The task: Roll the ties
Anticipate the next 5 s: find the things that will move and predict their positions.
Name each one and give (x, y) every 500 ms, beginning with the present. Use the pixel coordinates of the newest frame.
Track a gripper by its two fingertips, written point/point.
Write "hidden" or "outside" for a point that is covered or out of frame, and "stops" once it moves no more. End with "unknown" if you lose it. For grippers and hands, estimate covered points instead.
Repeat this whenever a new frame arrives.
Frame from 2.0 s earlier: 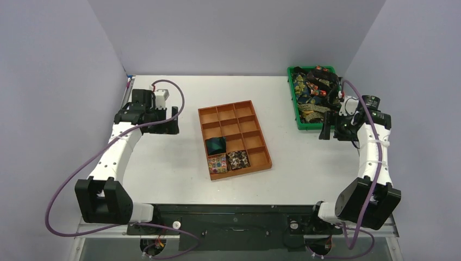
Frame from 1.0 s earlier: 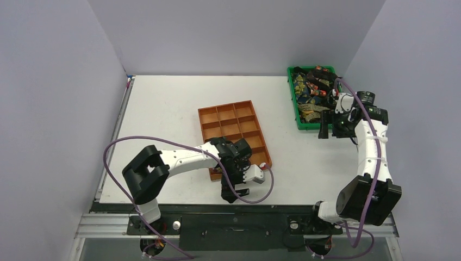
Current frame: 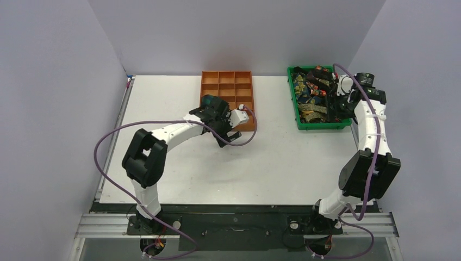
olive patterned tie: (316, 111) (316, 111) (316, 111) (316, 111) (318, 109) (324, 104) (329, 99) (315, 76) (293, 47) (236, 97) (225, 98)
robot's left gripper: (221, 126)/(229, 144) (208, 128)/(218, 146) (199, 133)/(211, 150) (196, 133)/(208, 149) (196, 134)/(207, 151) (196, 132)/(207, 149) (195, 132)/(206, 148) (194, 114)/(208, 129) (196, 85)/(213, 97) (194, 85)/(207, 98) (219, 88)/(229, 112)
robot's right gripper: (328, 119)/(342, 117) (321, 103)/(332, 100) (316, 90)/(328, 87) (314, 106)/(325, 102) (318, 111)/(326, 107) (326, 112)/(327, 112) (345, 86)/(346, 86) (345, 39)/(346, 39) (311, 7)/(312, 6) (237, 74)/(238, 73) (227, 81)/(227, 80)

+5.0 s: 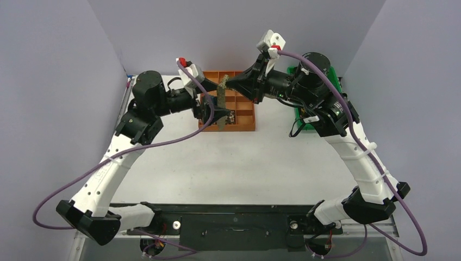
olive patterned tie: (225, 97) (220, 98) (208, 72) (192, 76) (192, 88) (216, 135) (218, 165) (218, 166) (222, 167) (223, 167) (229, 167)
robot's left gripper: (220, 87)/(231, 110) (208, 75)/(209, 76) (157, 41)/(159, 42) (130, 29)/(132, 30) (96, 43)/(98, 43) (122, 87)/(123, 87) (109, 122)/(110, 121) (130, 124)/(132, 124) (124, 136)/(125, 136) (116, 162)/(133, 154) (151, 156)/(160, 173)
robot's right gripper: (226, 82)/(227, 80) (238, 81)/(252, 65) (271, 95)/(286, 80) (276, 100)/(285, 89) (298, 109)/(299, 108) (300, 149)/(301, 148) (268, 166)/(275, 150) (307, 185)/(309, 182) (338, 182)/(340, 179) (343, 182)/(345, 179) (312, 168)/(316, 162)

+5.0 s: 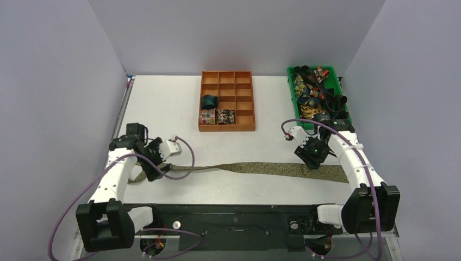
olive patterned tie: (229, 167) (229, 167) (232, 167) (233, 166) (233, 166) (233, 166) (232, 165) (232, 164) (232, 163) (232, 163) (246, 165)
robot's left gripper: (155, 159)/(162, 177) (177, 169)/(177, 177) (185, 150)/(185, 151) (199, 170)/(199, 170) (158, 124)/(168, 131) (161, 156)/(166, 170) (168, 168)/(168, 177) (168, 130)/(170, 136) (160, 146)/(165, 157) (166, 155)/(166, 156) (210, 127)/(210, 128)
robot's right gripper: (310, 168)/(314, 162) (305, 169)/(309, 163) (307, 169)/(311, 163) (306, 168)/(310, 163) (306, 169)/(310, 163) (305, 170)/(310, 165) (306, 170)/(310, 165) (307, 170)/(311, 165) (307, 169)/(311, 164) (294, 158)/(300, 152) (240, 128)/(250, 115)

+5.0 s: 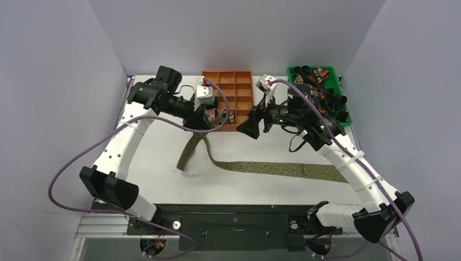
olive patterned tie: (247, 165) (253, 166) (254, 157) (252, 146) (252, 143) (251, 141) (249, 144) (253, 153) (257, 158) stops
robot's left gripper: (212, 128)/(212, 129) (221, 129)/(221, 130) (183, 101)/(197, 116) (168, 127)/(184, 140) (196, 136)/(206, 156) (211, 133)/(215, 142) (180, 131)/(180, 132) (164, 157)/(166, 158) (166, 150)/(177, 167) (207, 148)/(211, 161) (225, 148)/(228, 156)
robot's right gripper: (237, 127)/(247, 114) (222, 122)/(225, 118) (231, 78)/(232, 77) (247, 53)/(248, 52) (253, 41)/(254, 40) (249, 38)/(250, 36) (265, 48)/(266, 47) (264, 81)/(265, 80) (271, 117)/(271, 116) (292, 132)/(293, 130) (316, 145)/(321, 131)

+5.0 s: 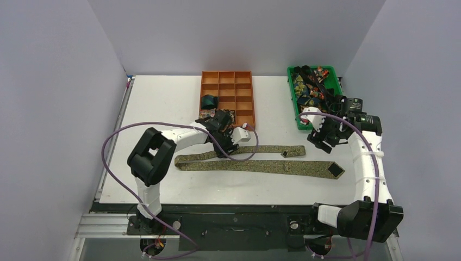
olive patterned tie: (256, 162) (248, 162) (240, 164) (240, 164) (240, 164) (237, 164) (234, 164) stops
robot's left gripper: (225, 148)/(227, 156) (203, 152)/(203, 153) (174, 152)/(177, 167) (179, 154)/(182, 157) (182, 159)/(183, 159) (177, 164)/(178, 164) (170, 166)/(173, 166) (179, 155)/(182, 156) (183, 160)/(185, 161) (181, 162)/(182, 162) (179, 163)/(180, 163)
robot's right gripper: (316, 145)/(322, 132) (317, 149)/(323, 140) (291, 152)/(295, 144) (243, 155)/(246, 150) (228, 161)/(231, 155) (234, 156)/(237, 152) (274, 137)/(278, 134) (245, 143)/(249, 138) (227, 151)/(231, 146) (245, 142)/(246, 141) (248, 138)/(259, 131)

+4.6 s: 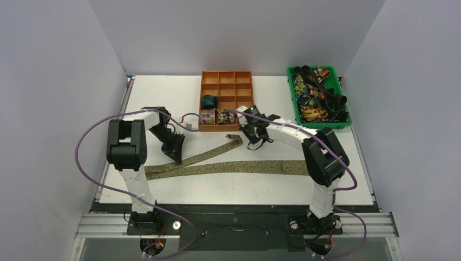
robot's left gripper: (180, 162)/(181, 163) (179, 163)/(180, 163) (179, 163)/(180, 163) (178, 163)/(179, 164) (191, 133)/(199, 146) (222, 138)/(224, 147) (226, 142)/(226, 144) (234, 145)/(233, 146) (260, 143)/(256, 164) (252, 154)/(253, 163) (255, 165)/(255, 171)
robot's right gripper: (252, 140)/(253, 139) (234, 145)/(245, 134) (232, 147)/(237, 140) (247, 136)/(248, 136) (263, 148)/(266, 147) (283, 147)/(287, 146) (291, 149)/(295, 149) (296, 150)/(300, 149) (310, 154)/(316, 153) (313, 158)/(317, 157) (321, 169)/(324, 168)

